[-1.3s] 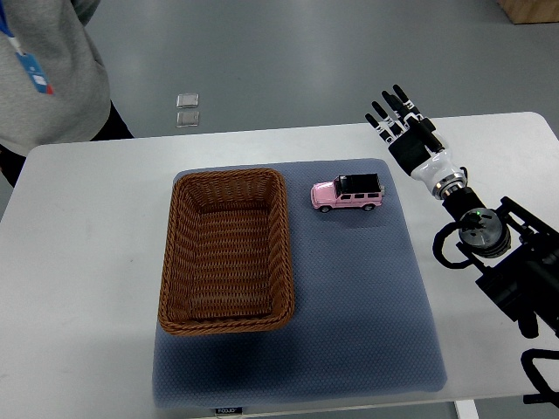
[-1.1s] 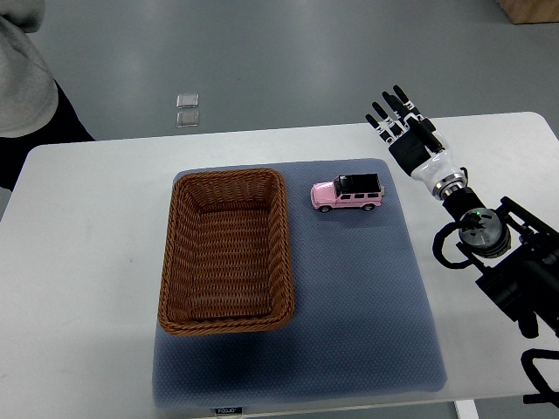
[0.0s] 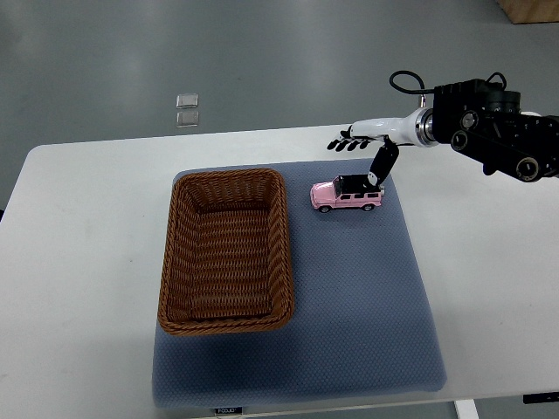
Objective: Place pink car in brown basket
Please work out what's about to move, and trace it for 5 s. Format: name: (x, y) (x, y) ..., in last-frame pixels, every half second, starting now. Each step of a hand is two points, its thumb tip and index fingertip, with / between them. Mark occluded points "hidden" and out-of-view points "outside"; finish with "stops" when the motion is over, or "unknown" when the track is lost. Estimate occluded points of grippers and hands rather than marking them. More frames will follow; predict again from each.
pink toy car: (348, 193) (347, 193) (343, 190) (339, 171) (318, 162) (251, 201) (212, 232) (241, 231) stops
black and white robot hand: (369, 187)/(330, 147) (368, 200)/(342, 166) (362, 205)/(346, 175) (358, 184)/(341, 157) (343, 171)/(321, 144) (282, 204)/(251, 177) (239, 235)/(211, 209) (264, 236)/(238, 211) (265, 234)/(227, 195) (257, 165)/(227, 110) (324, 73)/(316, 26)

